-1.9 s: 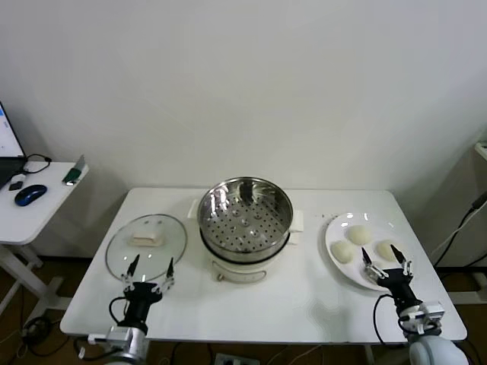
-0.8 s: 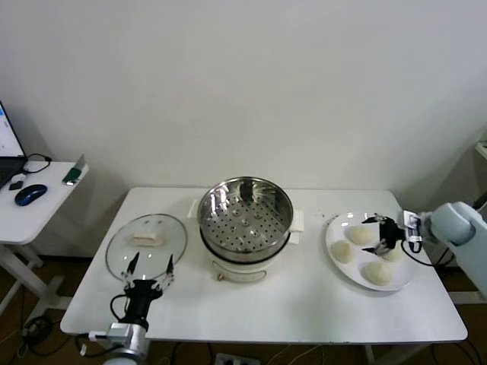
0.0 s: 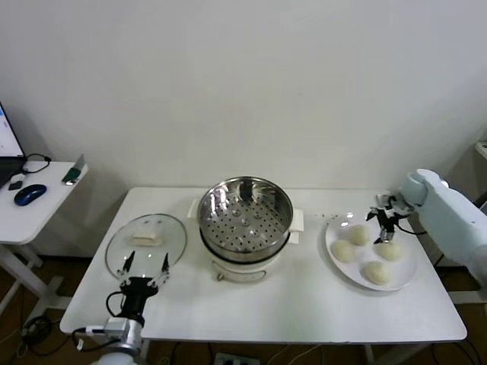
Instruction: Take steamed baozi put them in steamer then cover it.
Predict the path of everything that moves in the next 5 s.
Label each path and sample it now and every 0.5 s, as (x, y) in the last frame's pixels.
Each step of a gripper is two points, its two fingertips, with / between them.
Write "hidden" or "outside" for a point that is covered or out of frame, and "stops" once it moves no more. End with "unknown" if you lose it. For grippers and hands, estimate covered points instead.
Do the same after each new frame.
white baozi: (359, 234) (359, 235) (358, 235) (356, 224) (335, 185) (288, 174) (254, 188) (244, 200) stops
robot's left gripper: (133, 251)/(165, 252) (132, 251)/(164, 253) (132, 253)/(164, 255) (131, 255)/(163, 257) (132, 260)/(164, 262) (131, 264)/(164, 266) (130, 265)/(164, 268) (129, 268)/(163, 270) (129, 267)/(163, 270) (132, 265)/(165, 267) (133, 265)/(167, 267)
robot's right gripper: (366, 222)/(373, 245) (357, 225)/(364, 247) (358, 227)/(364, 246) (356, 214)/(363, 233) (323, 169)/(338, 186) (268, 171)/(290, 179) (239, 191)/(262, 192) (234, 202)/(258, 202) (235, 196)/(262, 196) (275, 170)/(300, 182) (338, 198)/(351, 222)

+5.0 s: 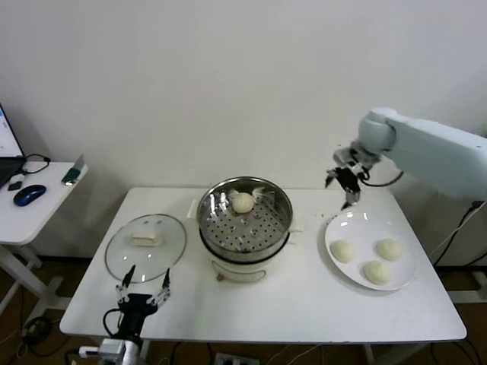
white baozi: (342, 251) (342, 251) (342, 251) (342, 250) (342, 243) (330, 207) (287, 176) (248, 188) (226, 215) (224, 221) (223, 223)
robot's left gripper: (133, 265)/(167, 267) (128, 268)/(162, 271) (127, 272)/(161, 274) (129, 275)/(162, 277) (128, 276)/(162, 278) (132, 276)/(166, 278) (140, 274)/(174, 277) (142, 269)/(176, 273) stops
robot's right gripper: (338, 198)/(351, 222) (355, 230)/(363, 254) (346, 239)/(353, 262) (344, 242)/(350, 264) (345, 239)/(350, 258) (334, 192)/(337, 211) (281, 161)/(283, 180) (235, 184)/(239, 204) (228, 210)/(232, 230) (227, 211)/(231, 233) (244, 198)/(250, 221)

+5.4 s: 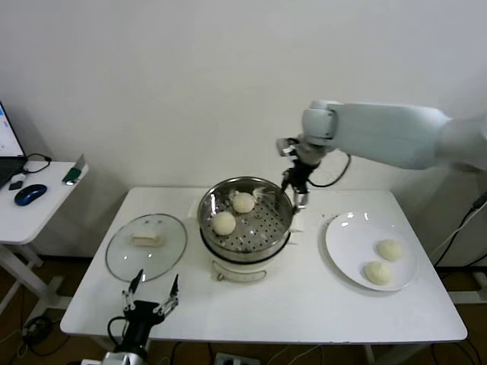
white baozi: (377, 272) (377, 272) (377, 272) (377, 272) (377, 272) (368, 249) (334, 208) (284, 201) (256, 225) (251, 239) (251, 240)
robot's left gripper: (141, 269)/(175, 274) (139, 271)/(173, 275) (136, 274)/(171, 277) (135, 277)/(170, 280) (135, 279)/(170, 282) (138, 279)/(173, 283) (141, 280)/(175, 284) (140, 283)/(174, 287) stops
robot's right gripper: (296, 196)/(305, 220) (355, 227)/(366, 252) (374, 253)/(387, 279) (378, 261)/(391, 286) (377, 263)/(387, 284) (369, 244)/(382, 263) (327, 188)/(348, 201) (267, 195)/(291, 200) (243, 228)/(267, 228) (238, 238)/(267, 237) (243, 214)/(272, 218)

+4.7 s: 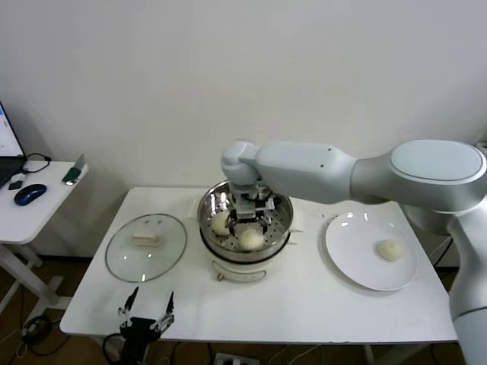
white baozi: (390, 249) (390, 249) (390, 249) (390, 249) (389, 249) (389, 249) (380, 236) (340, 185) (302, 183) (264, 193) (265, 201)
robot's left gripper: (137, 286)/(171, 291) (136, 284)/(170, 288) (135, 285)/(169, 289) (136, 284)/(171, 289) (134, 288)/(169, 293) (134, 289)/(169, 293) (135, 287)/(169, 292) (147, 284)/(181, 290) (155, 285)/(189, 293) stops
robot's right gripper: (237, 234)/(266, 233) (262, 193)/(288, 206) (348, 197)/(361, 221) (391, 228)/(400, 252) (394, 237)/(402, 261) (389, 241)/(397, 264) (387, 233)/(393, 252) (344, 177)/(348, 195) (285, 154)/(288, 173) (268, 187)/(271, 205) (268, 206)/(272, 225)

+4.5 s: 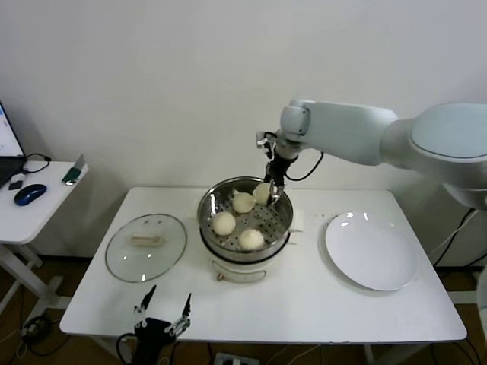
white baozi: (264, 193) (265, 201) (267, 209) (268, 217) stops
robot's left gripper: (155, 285)/(189, 292) (153, 285)/(186, 292) (155, 283)/(188, 290) (151, 279)/(185, 286) (145, 266)/(179, 273) (141, 251)/(175, 259) (131, 245)/(164, 256) (135, 242)/(156, 261) (139, 228)/(147, 247) (143, 221)/(146, 240) (143, 216)/(144, 234)
robot's right gripper: (268, 187)/(271, 205) (268, 206)/(272, 225) (270, 206)/(273, 228) (273, 190)/(276, 213) (287, 167)/(284, 192) (312, 176)/(298, 197) (324, 192)/(304, 206) (366, 212)/(341, 219) (380, 239)/(353, 242) (388, 252)/(361, 254) (390, 257)/(362, 258)

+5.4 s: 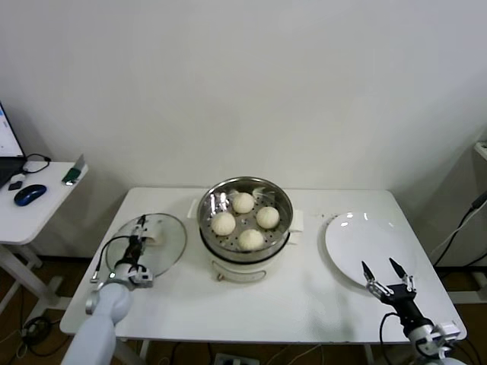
glass lid with white handle: (146, 246) (143, 246) (128, 241) (120, 227) (157, 213) (214, 205) (241, 211) (246, 214) stops
robot's left gripper: (144, 215)/(146, 230) (144, 221)/(145, 226) (129, 217)/(130, 219) (111, 198)/(112, 200) (148, 181)/(149, 183) (209, 171)/(210, 174) (240, 179)/(240, 181) (247, 183)/(247, 185) (246, 183)/(246, 185) (247, 185)/(247, 187) (244, 181)/(245, 192)
robot's right gripper: (390, 259)/(362, 261) (386, 262)/(358, 264) (388, 260)/(360, 263) (384, 253)/(356, 256) (377, 243)/(350, 248) (375, 233)/(349, 239) (375, 232)/(349, 237) stops

